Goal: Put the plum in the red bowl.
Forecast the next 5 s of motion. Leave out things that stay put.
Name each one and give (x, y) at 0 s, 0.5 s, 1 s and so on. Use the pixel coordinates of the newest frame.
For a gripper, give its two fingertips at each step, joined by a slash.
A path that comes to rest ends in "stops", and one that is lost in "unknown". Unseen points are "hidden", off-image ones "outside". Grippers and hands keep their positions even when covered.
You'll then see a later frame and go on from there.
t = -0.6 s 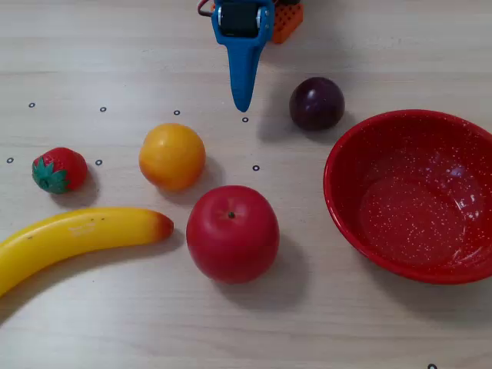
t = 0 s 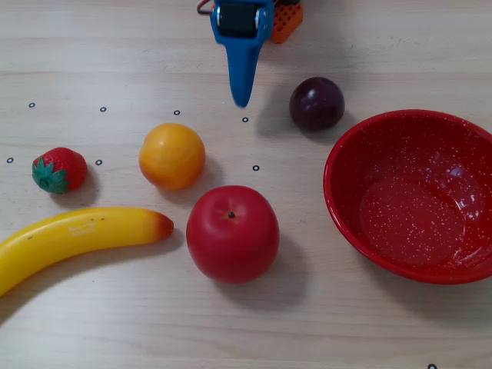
blue robot gripper: (241, 105)/(241, 103) (266, 105)/(265, 102) (290, 104)/(290, 101) (314, 103)/(314, 100) (308, 129)/(310, 112) (311, 129)/(315, 100) (311, 136)/(316, 101) (311, 143)/(317, 102) (311, 150)/(318, 103) (306, 150)/(316, 105) (304, 144)/(314, 105)

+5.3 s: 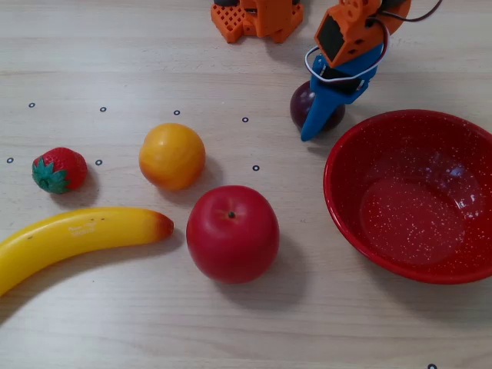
dark purple plum: (317, 106) (305, 87) (381, 42) (426, 125) (433, 188) (448, 218) (451, 226) (446, 224) (446, 224) (443, 222) (442, 221)
blue robot gripper: (304, 139)/(314, 105) (292, 118)/(304, 89) (370, 77)/(375, 51) (429, 158)/(414, 122) (440, 185)/(418, 146) (403, 165)/(394, 141) (343, 62)/(341, 59) (292, 75)/(292, 73) (256, 95)/(256, 93) (254, 110)/(254, 107) (254, 110)/(254, 107)

